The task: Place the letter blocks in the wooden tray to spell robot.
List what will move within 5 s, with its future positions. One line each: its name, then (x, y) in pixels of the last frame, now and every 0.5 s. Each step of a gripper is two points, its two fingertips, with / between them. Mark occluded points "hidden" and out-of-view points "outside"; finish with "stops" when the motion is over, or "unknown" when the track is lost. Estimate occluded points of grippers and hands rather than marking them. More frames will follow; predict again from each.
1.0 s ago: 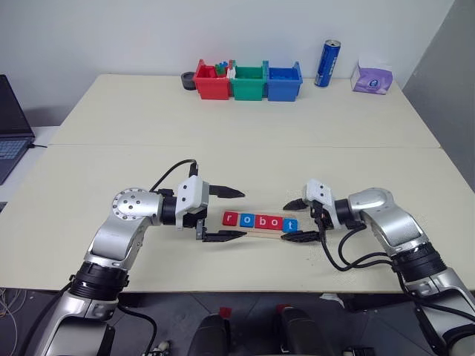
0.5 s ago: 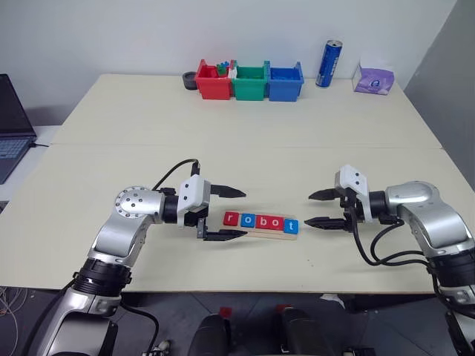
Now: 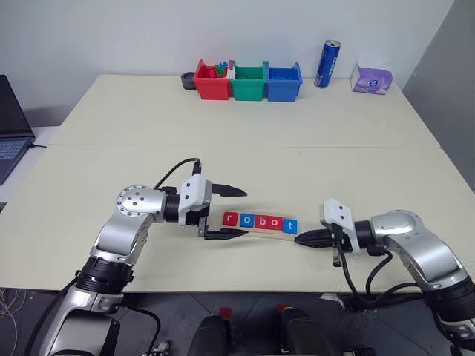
blue letter o block: (247, 220) (247, 220) (247, 220) (247, 220) (246, 220) (243, 220) (241, 220) (239, 220) stops
red letter b block: (261, 222) (261, 222) (261, 222) (261, 222) (260, 221) (257, 221) (256, 221) (253, 221) stops
red letter o block: (275, 223) (275, 223) (275, 223) (275, 222) (274, 222) (271, 222) (269, 222) (266, 222) stops
blue letter t block: (290, 226) (290, 226) (290, 224) (289, 222) (288, 223) (285, 223) (283, 223) (280, 223) stops
left gripper: (248, 194)/(249, 232) (249, 196)/(250, 234) (249, 196)/(250, 234) (250, 196)/(250, 233) (250, 197)/(251, 234) (248, 200)/(248, 237) (246, 201)/(245, 239) stops
right gripper: (295, 238)/(294, 240) (290, 234)/(290, 235) (293, 229)/(293, 231) (296, 224)/(296, 226) (296, 221)/(296, 223) (292, 222)/(292, 224) (290, 221)/(290, 223) (287, 222)/(287, 224) stops

